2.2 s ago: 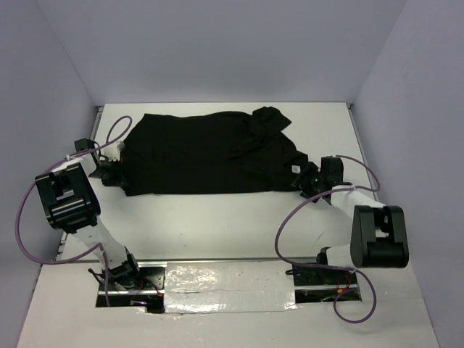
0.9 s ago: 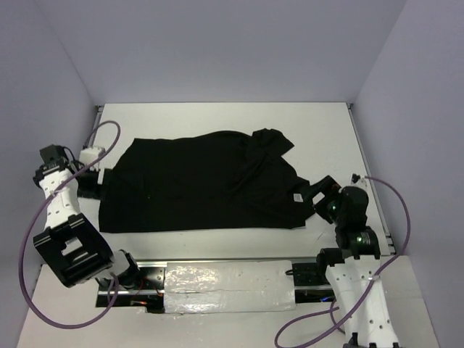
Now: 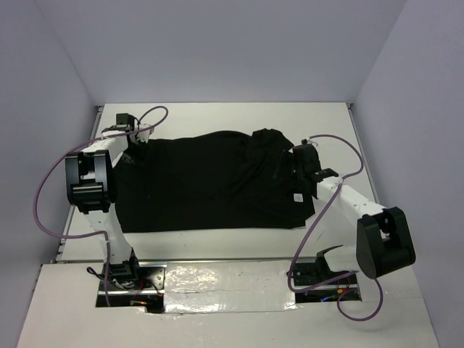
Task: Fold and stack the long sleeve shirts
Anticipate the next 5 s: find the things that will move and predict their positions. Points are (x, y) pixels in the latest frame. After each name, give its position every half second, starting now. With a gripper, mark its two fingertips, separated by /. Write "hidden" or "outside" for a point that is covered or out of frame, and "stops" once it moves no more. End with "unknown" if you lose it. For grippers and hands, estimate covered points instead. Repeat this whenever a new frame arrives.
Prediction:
robot's left gripper: (136, 166)/(143, 168) (138, 167)/(138, 167) (131, 175)/(131, 175) (115, 191)/(116, 191) (101, 183)/(114, 184) (113, 150)/(129, 153) (134, 140)/(134, 140) (137, 136)/(137, 136) (130, 133)/(143, 137) (129, 121)/(142, 126) (150, 119)/(163, 127)
robot's right gripper: (275, 175)/(293, 182) (275, 176)/(293, 183) (274, 178)/(292, 184) (274, 180)/(292, 187) (276, 174)/(296, 179) (276, 154)/(295, 159) (276, 158)/(294, 163) (288, 129)/(303, 134) (281, 144)/(299, 143) (284, 146)/(284, 146) (284, 139)/(284, 139)

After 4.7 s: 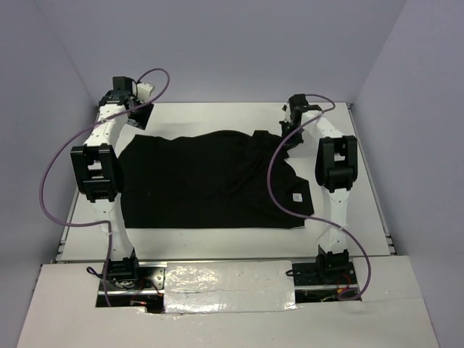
robot's left gripper: (133, 121)/(146, 127) (177, 123)/(188, 134) (208, 148)/(207, 169) (258, 166)/(253, 182) (263, 162)/(261, 171) (261, 164)/(261, 164) (258, 150)/(258, 150) (256, 131)/(256, 131) (256, 132)/(256, 132) (254, 129)/(254, 129) (250, 124)/(250, 124)
robot's right gripper: (285, 150)/(285, 150) (279, 127)/(279, 127) (270, 146)/(270, 146) (269, 147)/(269, 147) (270, 148)/(270, 148) (272, 152)/(281, 154) (288, 155)/(309, 150) (274, 167)/(290, 151) (262, 154)/(273, 143) (270, 134)/(270, 134) (248, 166)/(256, 155)

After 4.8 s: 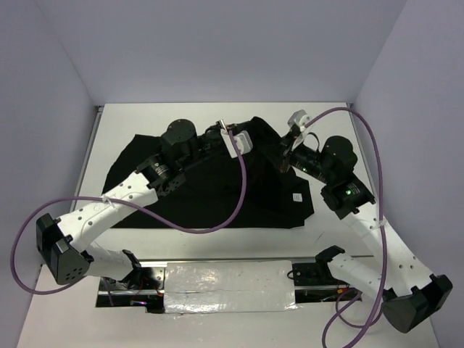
robot's left gripper: (250, 124)/(250, 124) (252, 134)/(252, 134) (253, 141)/(253, 141) (253, 142)/(253, 142) (249, 133)/(252, 153) (238, 135)/(246, 164) (243, 159)/(251, 186) (248, 149)/(260, 173) (254, 158)/(254, 158) (237, 150)/(237, 150) (238, 162)/(238, 162)
robot's right gripper: (258, 146)/(259, 144) (247, 193)/(256, 175) (257, 152)/(274, 135) (251, 151)/(261, 140) (253, 144)/(253, 144) (263, 142)/(263, 142) (260, 139)/(260, 139) (259, 139)/(259, 139) (261, 140)/(261, 140) (257, 137)/(278, 123) (259, 165)/(267, 141)

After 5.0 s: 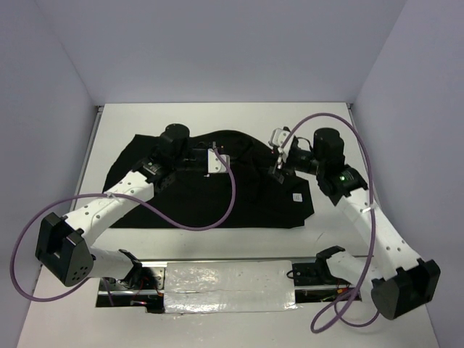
robot's left gripper: (238, 161)/(238, 161) (237, 166)/(237, 166) (237, 159)/(237, 159) (242, 122)/(242, 122) (244, 111)/(244, 111) (241, 148)/(241, 148) (235, 184)/(235, 184) (232, 193)/(232, 193) (227, 179)/(228, 182) (227, 166)/(230, 171) (223, 165)/(227, 171)
robot's right gripper: (259, 167)/(268, 143) (253, 158)/(255, 134) (245, 149)/(245, 149) (258, 120)/(258, 120) (260, 112)/(260, 112) (256, 155)/(256, 155) (250, 187)/(250, 187) (247, 198)/(247, 198) (258, 197)/(258, 197) (260, 192)/(260, 192) (259, 188)/(262, 188)

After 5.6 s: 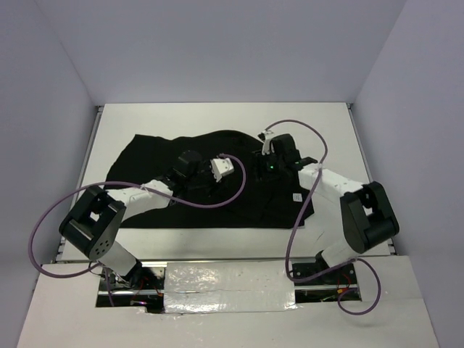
robot's left gripper: (223, 178)/(228, 188) (224, 189)/(228, 196) (222, 197)/(225, 203) (224, 202)/(224, 202) (223, 202)/(224, 203) (222, 180)/(227, 192) (133, 130)/(145, 139) (93, 179)/(115, 179) (96, 186)/(118, 184) (99, 186)/(120, 184) (101, 186)/(122, 184)
robot's right gripper: (249, 176)/(259, 174) (241, 185)/(250, 184) (243, 184)/(246, 184) (244, 179)/(244, 179) (236, 174)/(241, 174) (236, 167)/(252, 164) (234, 201)/(243, 190) (231, 219)/(238, 208) (233, 210)/(236, 206) (235, 210)/(235, 210) (240, 217)/(240, 217)

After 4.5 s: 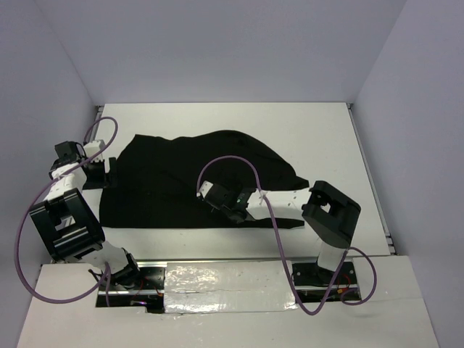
robot's left gripper: (98, 186)/(120, 184) (100, 186)/(122, 184) (101, 187)/(122, 185) (102, 187)/(123, 185) (101, 201)/(122, 199) (103, 214)/(122, 214) (115, 214)/(115, 214) (100, 206)/(118, 207) (117, 145)/(135, 147) (123, 128)/(142, 133) (126, 139)/(145, 143)
robot's right gripper: (235, 210)/(235, 210) (240, 217)/(240, 217) (239, 225)/(239, 220) (241, 194)/(247, 189) (286, 190)/(296, 195) (289, 215)/(299, 223) (294, 218)/(294, 218) (294, 200)/(304, 207) (230, 110)/(251, 104) (216, 95)/(234, 85) (225, 122)/(240, 118)

